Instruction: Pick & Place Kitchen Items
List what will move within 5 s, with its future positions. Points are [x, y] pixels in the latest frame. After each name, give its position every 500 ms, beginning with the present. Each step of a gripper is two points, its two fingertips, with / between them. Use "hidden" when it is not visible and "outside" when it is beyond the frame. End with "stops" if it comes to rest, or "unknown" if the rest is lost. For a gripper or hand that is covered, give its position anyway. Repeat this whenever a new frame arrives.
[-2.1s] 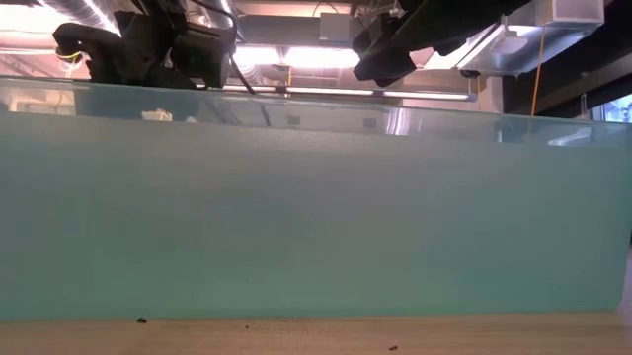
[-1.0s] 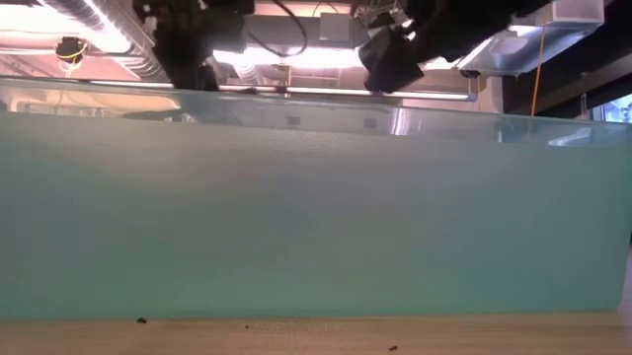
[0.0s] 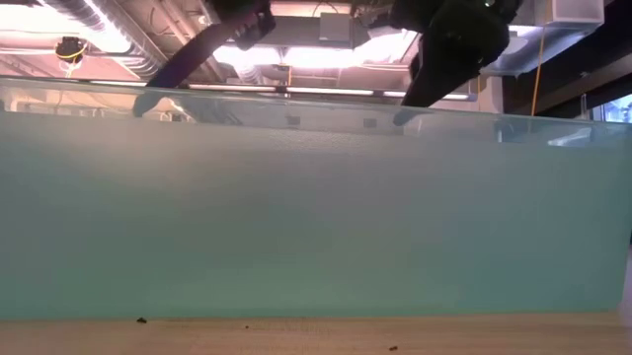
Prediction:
iridescent kitchen knife: [212, 41] [247, 49] [286, 85] [272, 149] [246, 185] hidden hidden hidden hidden hidden hidden
left gripper: [237, 39]/[245, 47] [265, 47]/[276, 59] [296, 85]/[310, 84] [304, 140]/[320, 133] [286, 168]/[314, 160] [275, 139]/[314, 133] [272, 88]/[318, 88] [269, 37]/[322, 42] [276, 67]/[296, 74] [262, 67]/[316, 70] [237, 68]/[301, 71]
right gripper: [394, 122]/[401, 124] [416, 114]/[422, 117] [433, 88]/[437, 93] [438, 77]/[442, 84] [436, 78]/[440, 85] [425, 63]/[430, 71] [408, 37]/[415, 46] [391, 12]/[400, 22] outside [380, 22]/[397, 34] [364, 15]/[379, 28]

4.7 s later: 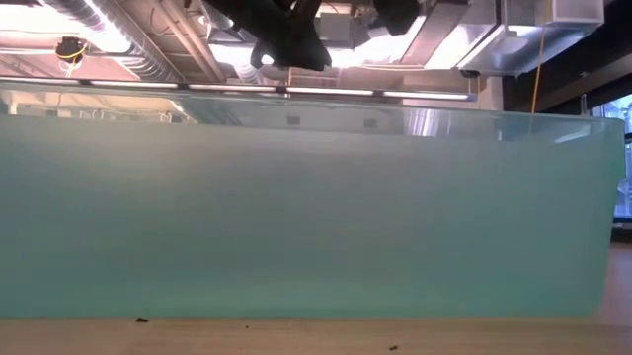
left gripper: [257, 67]/[324, 69] [224, 68]/[286, 73] [241, 93]/[254, 93] [247, 127]/[262, 126] [254, 161]/[270, 159] [268, 142]/[283, 139] [265, 56]/[273, 48] [237, 42]/[245, 34] [211, 86]/[220, 79] [205, 77]/[215, 70] [192, 89]/[201, 82]
right gripper: [380, 22]/[397, 34] [354, 10]/[367, 24] [352, 10]/[363, 20] [359, 17]/[367, 33] [367, 24]/[371, 47] [365, 34]/[364, 56] [334, 19]/[332, 41] [313, 49]/[317, 69] [303, 74]/[307, 89] [289, 120]/[302, 130] [296, 168]/[326, 174]

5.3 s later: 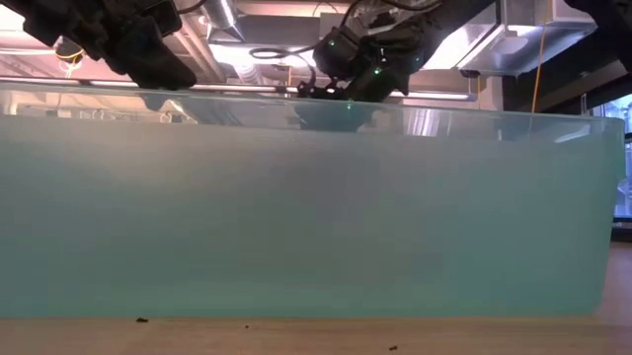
left gripper: [188, 87]/[197, 79] [189, 89]/[199, 81] [189, 89]/[199, 81] [189, 89]/[199, 81] [189, 89]/[199, 81] [189, 89]/[199, 81] [176, 87]/[190, 67] [163, 84]/[181, 54] [156, 74]/[177, 40] [152, 54]/[171, 17] [141, 19]/[154, 0]
right gripper: [296, 172]/[328, 177] [300, 202]/[331, 205] [298, 197]/[328, 200] [303, 207]/[326, 210] [307, 217]/[323, 219] [311, 227]/[321, 229] [296, 187]/[305, 190] [281, 148]/[290, 151] [272, 49]/[279, 55] outside outside

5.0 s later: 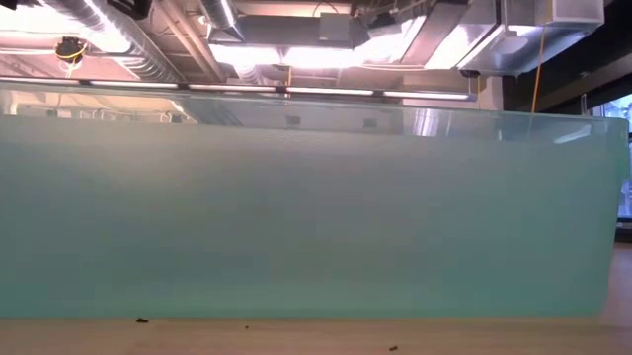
left gripper: [141, 19]/[154, 0] [143, 33]/[158, 4] [154, 25]/[166, 3] [82, 29]/[99, 17] [47, 37]/[71, 25] [69, 40]/[95, 26] [74, 48]/[98, 37] [98, 54]/[119, 43] outside outside outside

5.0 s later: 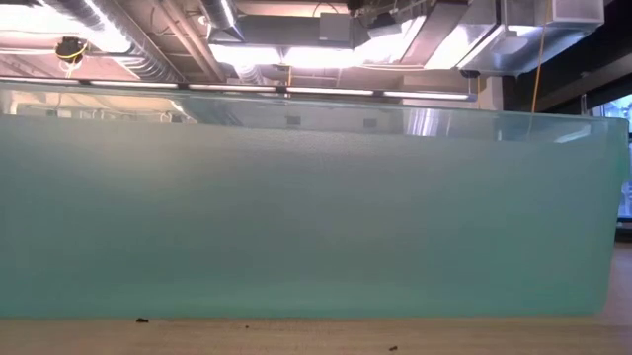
black serving spoon: hidden hidden [125, 39] [92, 20] [46, 16] hidden hidden hidden hidden hidden hidden
left gripper: outside [109, 18]/[130, 16] [124, 15]/[143, 13] outside outside outside outside outside outside outside outside
right gripper: [348, 7]/[354, 12] [329, 23]/[337, 27] [351, 65]/[357, 69] [358, 84]/[364, 88] [362, 89]/[367, 93] [373, 92]/[378, 96] [384, 93]/[389, 97] stops

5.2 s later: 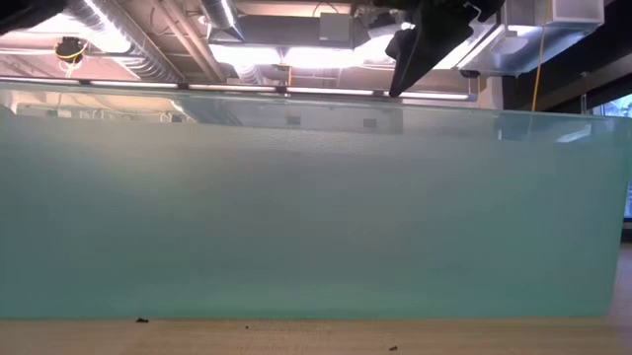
left gripper: outside outside outside outside outside outside outside [202, 138]/[227, 138] [214, 181]/[252, 181] [221, 208]/[265, 208] [228, 225]/[271, 225]

